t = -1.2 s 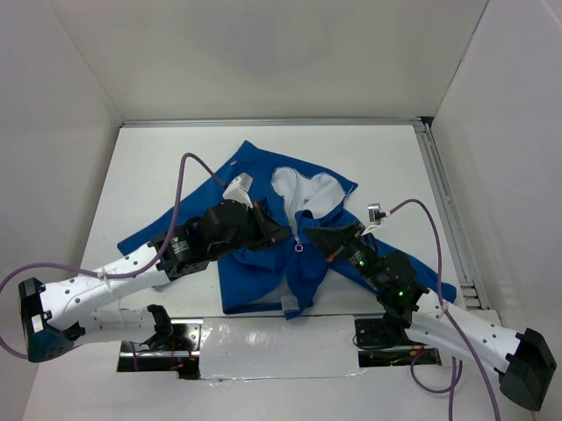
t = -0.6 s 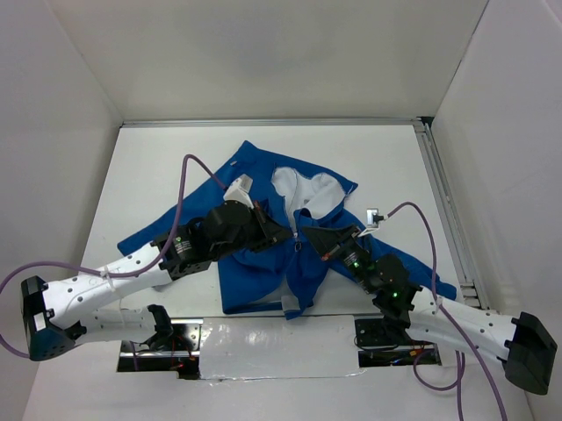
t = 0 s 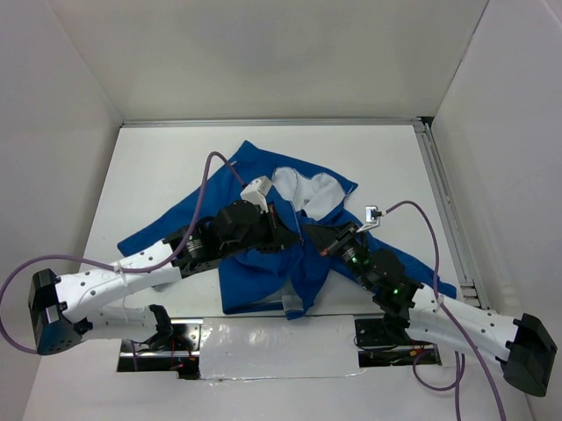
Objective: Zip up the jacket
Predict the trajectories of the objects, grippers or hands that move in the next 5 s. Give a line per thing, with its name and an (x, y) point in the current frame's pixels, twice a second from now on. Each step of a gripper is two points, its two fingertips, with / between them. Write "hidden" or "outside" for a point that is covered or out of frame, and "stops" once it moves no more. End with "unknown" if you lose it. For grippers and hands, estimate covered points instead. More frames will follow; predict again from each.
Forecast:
robot's left gripper: (299, 238)/(299, 238) (298, 242)/(298, 242) (291, 246)/(291, 246) (282, 252)/(282, 252) (285, 253)/(285, 253) (286, 251)/(286, 251) (285, 251)/(285, 251) (286, 253)/(286, 253) (293, 252)/(293, 252) (296, 252)/(296, 252) (295, 254)/(298, 255)
robot's right gripper: (304, 222)/(304, 222) (307, 220)/(307, 220) (301, 227)/(305, 228) (294, 252)/(314, 245) (286, 273)/(304, 264) (285, 264)/(294, 260) (292, 262)/(292, 262) (296, 263)/(296, 263) (304, 255)/(304, 255) stops

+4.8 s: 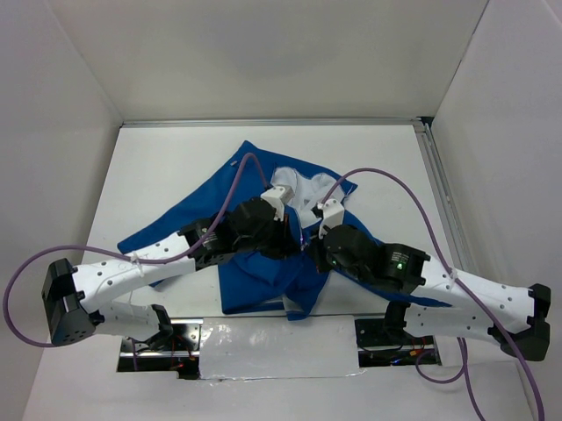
blue jacket with white lining: (283, 233) (283, 233) (283, 233) (283, 233) (283, 233) (283, 233) (283, 232) (290, 226) (311, 216) stops
robot's left gripper: (298, 251)/(298, 251) (283, 258)/(298, 264) (279, 243)/(303, 264) (288, 232)/(306, 263) (290, 233)/(306, 259) (300, 241)/(300, 242) (294, 237)/(294, 237) (285, 241)/(285, 241) (287, 265)/(287, 265) (257, 278)/(281, 295) (232, 274)/(261, 279)
robot's right gripper: (307, 248)/(307, 248) (305, 252)/(305, 252) (309, 249)/(309, 249) (307, 246)/(307, 246) (305, 249)/(305, 249) (305, 244)/(305, 244) (306, 226)/(306, 226) (313, 158)/(313, 158) (344, 111)/(344, 111) (328, 96)/(354, 98) (414, 92)/(440, 111)

